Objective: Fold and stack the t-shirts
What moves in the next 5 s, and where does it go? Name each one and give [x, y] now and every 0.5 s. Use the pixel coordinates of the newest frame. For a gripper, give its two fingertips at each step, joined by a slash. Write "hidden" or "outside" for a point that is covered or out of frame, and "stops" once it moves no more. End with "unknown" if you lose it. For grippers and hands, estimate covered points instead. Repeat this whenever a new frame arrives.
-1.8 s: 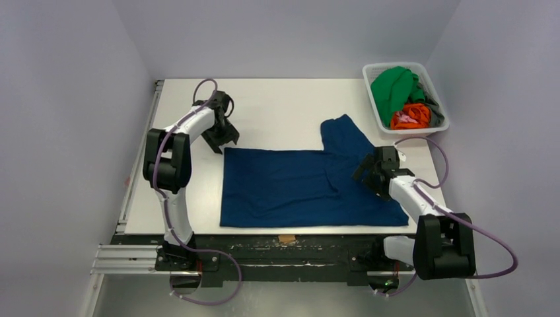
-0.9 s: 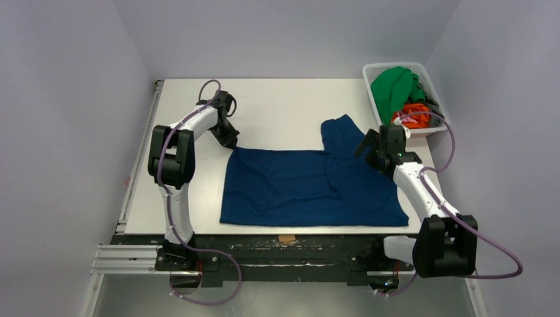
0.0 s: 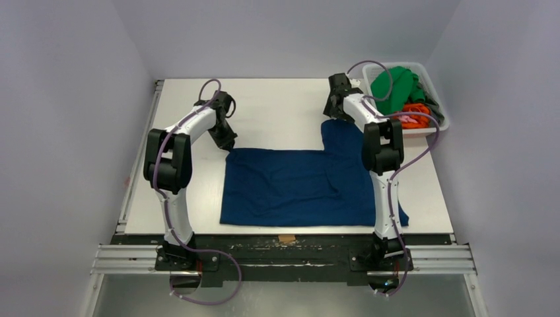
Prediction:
navy blue t-shirt: [315, 183] [315, 183] [315, 184] [315, 189] [313, 195] stops
robot's left gripper: [231, 150]/[231, 150] [231, 150]/[231, 150] [234, 148]/[234, 148] [232, 166]/[232, 166] [228, 172]/[228, 172] [221, 178]/[227, 175] [223, 176]/[243, 163] [242, 184]/[262, 174] [239, 184]/[259, 174] stops
robot's right gripper: [334, 115]/[349, 120] [344, 119]/[344, 119] [355, 114]/[355, 114] [367, 140]/[367, 140] [377, 169]/[377, 169] [377, 189]/[385, 194] [361, 173]/[379, 186] [350, 179]/[368, 189] [342, 187]/[357, 193] [332, 210]/[345, 214] [350, 189]/[363, 196]

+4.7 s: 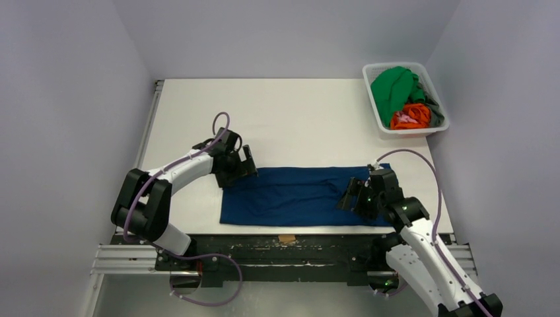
navy blue t-shirt: [312, 196] [312, 196] [312, 196] [312, 196] [312, 196] [312, 196] [310, 196] [308, 194] [302, 187] [289, 170] [283, 161]
robot's left gripper: [235, 184]/[256, 174] [234, 185]/[255, 175] [234, 185]/[255, 175] [233, 185]/[255, 175] [233, 184]/[254, 174] [233, 184]/[254, 174] [230, 184]/[252, 174] [228, 180]/[250, 170] [248, 194]/[269, 188] [269, 202]/[289, 197] [289, 207]/[309, 204]
robot's right gripper: [337, 205]/[353, 210] [352, 187]/[362, 192] [357, 189]/[365, 193] [358, 189]/[358, 189] [353, 197]/[355, 198] [343, 201]/[344, 201] [326, 212]/[328, 212] [330, 191]/[352, 198] [329, 168]/[348, 178] [293, 116]/[310, 121] [272, 109]/[290, 109]

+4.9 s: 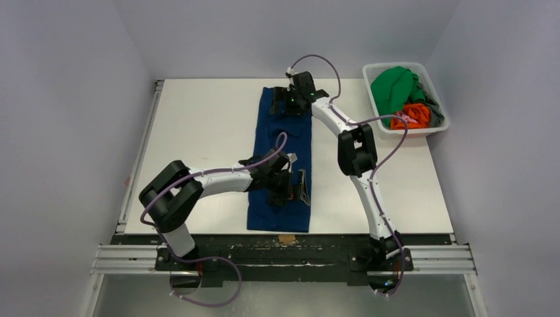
navy blue t-shirt: [283, 161] [283, 161] [283, 161] [283, 161] [279, 170] [281, 155] [281, 148] stops
robot's left gripper: [289, 206]/[310, 203] [267, 202]/[288, 201] [243, 225]/[260, 222] [256, 220]/[256, 220] [252, 235]/[252, 235] [256, 197]/[256, 197] [259, 167]/[259, 167] [256, 153]/[261, 151] [241, 148]/[263, 140] [225, 180]/[247, 171] [224, 186]/[246, 177]
robot's right gripper: [271, 110]/[288, 111] [295, 115]/[316, 116] [298, 208]/[316, 208] [303, 226]/[306, 226] [306, 231]/[306, 231] [302, 196]/[302, 196] [304, 166]/[304, 166] [303, 153]/[304, 154] [295, 140]/[313, 146] [278, 160]/[295, 158] [256, 139]/[273, 138]

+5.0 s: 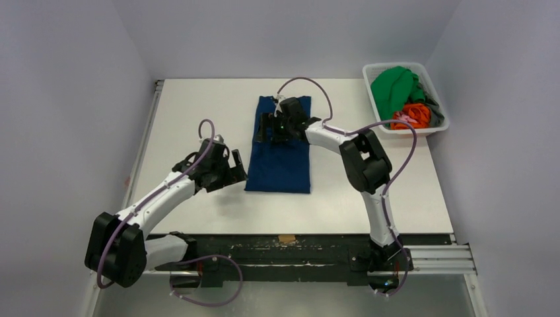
navy blue t-shirt: [280, 145] [284, 141] [284, 141] [284, 143] [285, 167] [283, 163] [283, 158] stops
robot's left gripper: [224, 186]/[246, 177] [239, 183]/[254, 177] [254, 175]/[255, 175] [254, 180]/[254, 180] [252, 200]/[252, 200] [249, 178]/[249, 178] [250, 137]/[250, 137] [250, 132]/[259, 128] [255, 143]/[274, 135] [263, 173]/[282, 168] [260, 173]/[280, 168]
robot's right gripper: [257, 138]/[274, 137] [272, 133]/[287, 131] [299, 170]/[317, 172] [307, 185]/[310, 186] [308, 209]/[308, 209] [311, 184]/[311, 184] [316, 140]/[316, 140] [313, 131]/[317, 133] [298, 132]/[313, 139] [279, 120]/[294, 127] [285, 131]/[299, 138]

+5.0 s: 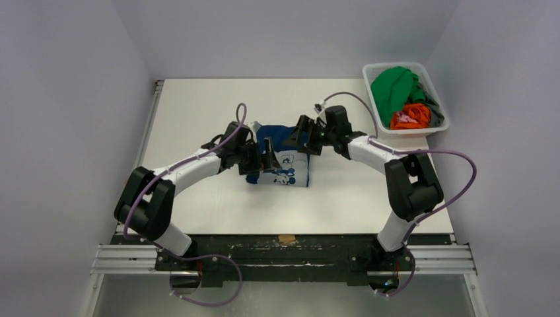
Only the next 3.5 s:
navy blue t-shirt: [280, 156] [280, 156] [280, 156] [279, 153] [232, 129] [193, 115] [183, 113] [183, 113]
robot's left gripper: [260, 172]/[280, 167] [258, 175]/[278, 169] [247, 156]/[264, 150] [257, 149]/[257, 149] [208, 113]/[208, 113] [167, 106]/[167, 106] [153, 105]/[174, 94] [212, 166]/[235, 160]
robot's right gripper: [284, 143]/[297, 150] [293, 167]/[307, 174] [313, 162]/[329, 167] [316, 168]/[334, 172] [326, 167]/[346, 171] [334, 165]/[356, 171] stops

